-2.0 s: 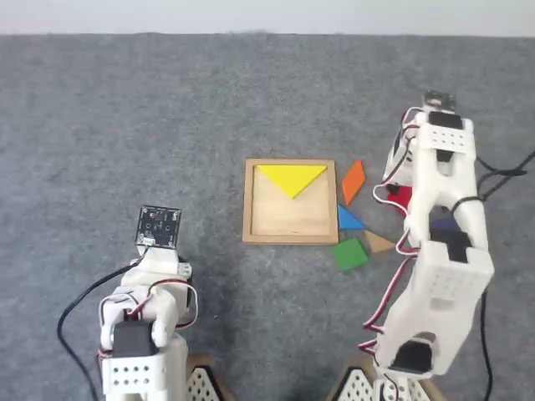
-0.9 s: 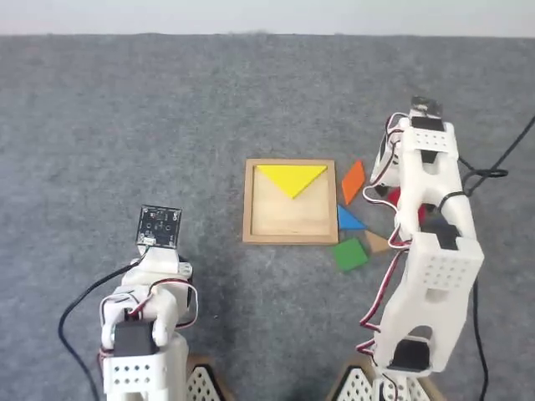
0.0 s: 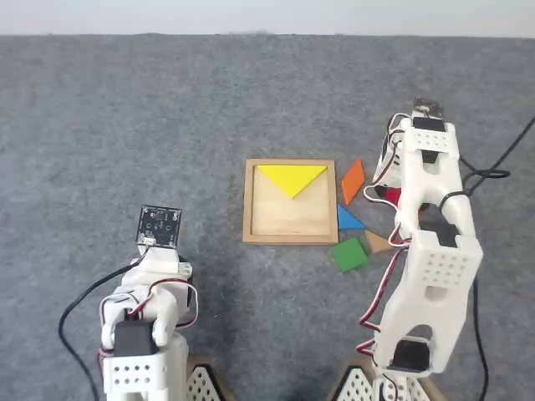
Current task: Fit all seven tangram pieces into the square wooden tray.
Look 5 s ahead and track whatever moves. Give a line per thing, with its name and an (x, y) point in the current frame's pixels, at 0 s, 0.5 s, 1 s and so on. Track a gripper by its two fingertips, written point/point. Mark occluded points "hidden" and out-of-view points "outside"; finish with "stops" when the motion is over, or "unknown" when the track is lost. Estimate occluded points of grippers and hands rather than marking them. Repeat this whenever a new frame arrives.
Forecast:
red triangle: (406, 198) (404, 198) (356, 192) (321, 190) (303, 200) (305, 200) (311, 199) (314, 201) (318, 202) stops
right gripper: (383, 190)/(415, 196) (381, 190)/(414, 196) (334, 191)/(365, 186) (300, 194)/(329, 180) (285, 210)/(310, 188) (289, 212)/(309, 187) (290, 203)/(318, 190) (289, 201)/(321, 195) (290, 201)/(323, 198) (293, 197)/(327, 196) (300, 192)/(335, 191)

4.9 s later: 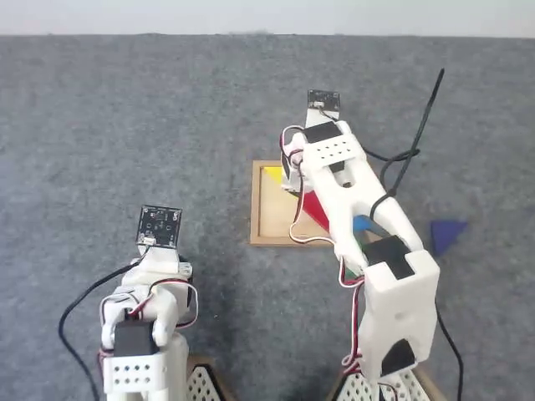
orange parallelogram: hidden hidden (353, 181) (353, 181) (353, 182) (354, 184) (359, 187) (367, 191) (379, 193) (389, 196) (399, 198)
right gripper: (293, 191)/(329, 190) (328, 197)/(359, 195) (358, 205)/(386, 201) (360, 207)/(388, 202) (348, 188)/(375, 181) (343, 175)/(370, 171) (350, 178)/(377, 176) (368, 178)/(395, 178) (392, 177)/(418, 177) (393, 187)/(418, 183) (394, 196)/(419, 189)

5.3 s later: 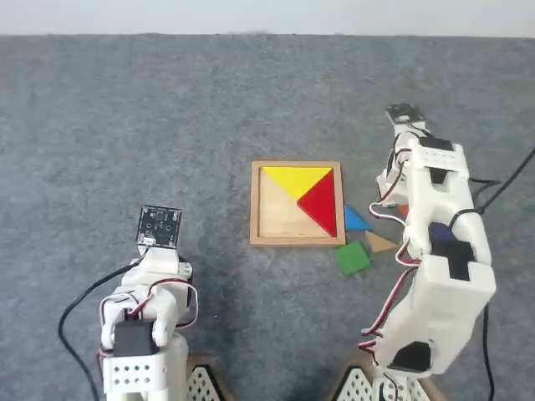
orange parallelogram: (405, 200) (400, 200) (396, 200) (389, 199) (346, 190) (296, 193) (280, 201) (282, 202) (281, 198) (279, 186) (280, 185)
yellow triangle: (297, 179) (297, 179) (297, 179) (297, 179) (297, 179) (297, 179) (297, 179) (297, 179) (299, 178) (308, 175) (307, 174)
right gripper: (395, 202)/(419, 192) (390, 199)/(413, 192) (385, 195)/(408, 193) (378, 192)/(400, 192) (335, 184)/(356, 181) (285, 190)/(304, 182) (269, 201)/(288, 190) (271, 201)/(290, 192) (269, 199)/(290, 191) (264, 199)/(288, 189) (283, 177)/(307, 167)

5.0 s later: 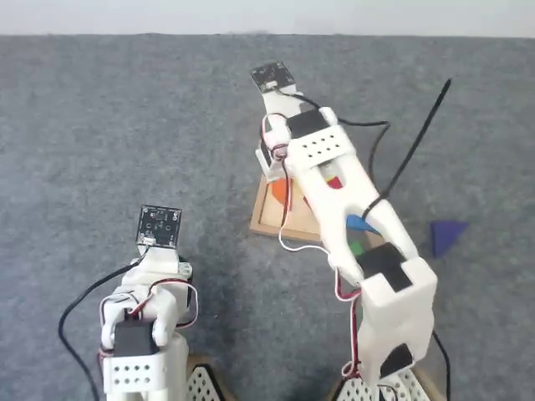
small tan triangle: (378, 242) hidden hidden hidden hidden hidden (378, 242) (378, 242) (378, 242) (378, 240) (372, 223)
right gripper: (283, 177)/(307, 167) (298, 206)/(322, 193) (299, 208)/(322, 195) (299, 211)/(322, 197) (307, 211)/(330, 197) (342, 207)/(367, 197) (368, 229)/(392, 217) (369, 239)/(390, 225) (369, 248)/(389, 232) (371, 246)/(387, 232) (365, 230)/(380, 215)

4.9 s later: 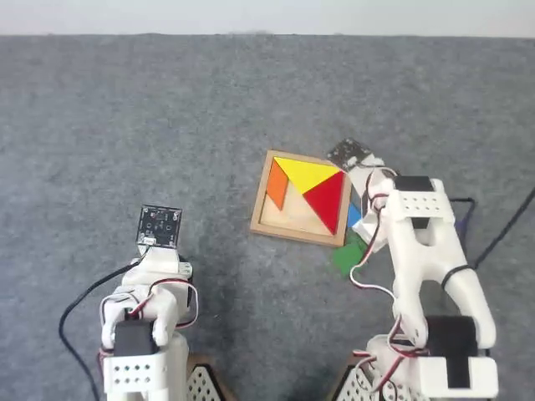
small tan triangle: (380, 230) (342, 194) (318, 181) (310, 165) (309, 165) (309, 165) (308, 164) (308, 164) (308, 165) (304, 179) (300, 194)
right gripper: (372, 236)/(388, 222) (336, 202)/(349, 185) (314, 191)/(323, 172) (319, 168)/(338, 154) (319, 173)/(337, 159) (312, 177)/(330, 164) (316, 170)/(335, 157) (312, 169)/(331, 157) (306, 171)/(324, 160) (301, 184)/(319, 173) (296, 196)/(314, 186)

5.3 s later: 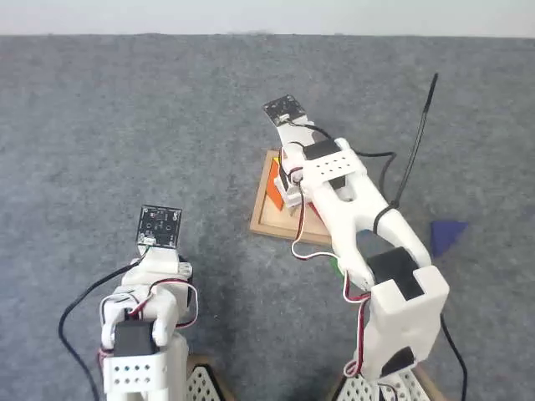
right gripper: (293, 204)/(311, 194) (288, 205)/(308, 194) (294, 211)/(315, 199) (297, 223)/(317, 211) (294, 224)/(314, 212) (292, 224)/(312, 212) (290, 218)/(308, 205) (293, 215)/(311, 202) (301, 228)/(319, 214) (307, 248)/(324, 234) (310, 259)/(327, 244)

